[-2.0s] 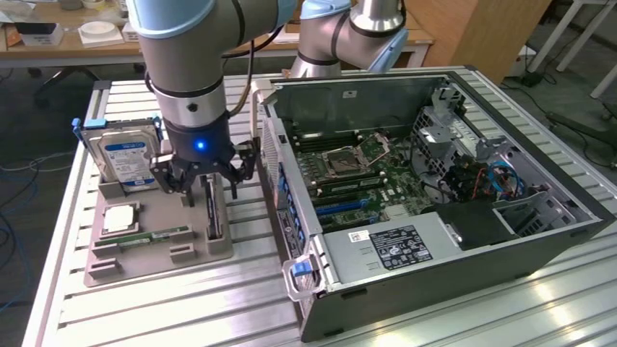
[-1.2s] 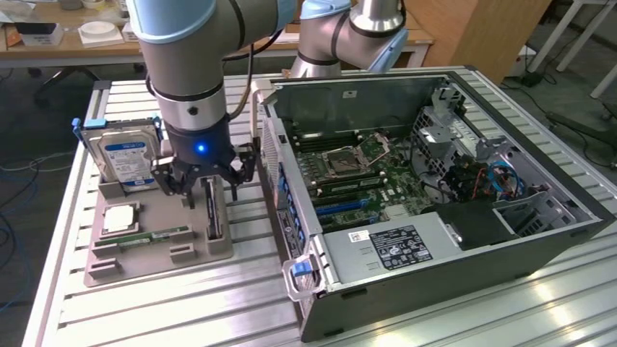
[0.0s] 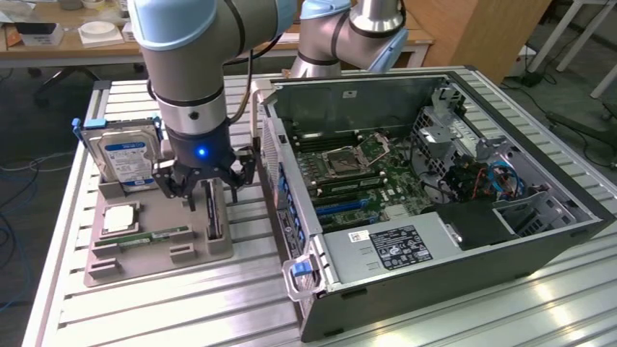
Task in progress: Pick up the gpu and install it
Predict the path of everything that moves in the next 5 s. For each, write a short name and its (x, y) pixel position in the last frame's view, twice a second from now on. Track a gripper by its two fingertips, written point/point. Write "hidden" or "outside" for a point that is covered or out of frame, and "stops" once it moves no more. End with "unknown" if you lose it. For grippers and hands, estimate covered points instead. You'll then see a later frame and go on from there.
gripper: (233, 201)/(196, 207) (233, 199)/(196, 206) (232, 199)/(195, 206) (232, 199)/(195, 206) (227, 201)/(200, 206) (226, 202)/(201, 206) (226, 202)/(201, 205) (222, 203)/(206, 205) stops

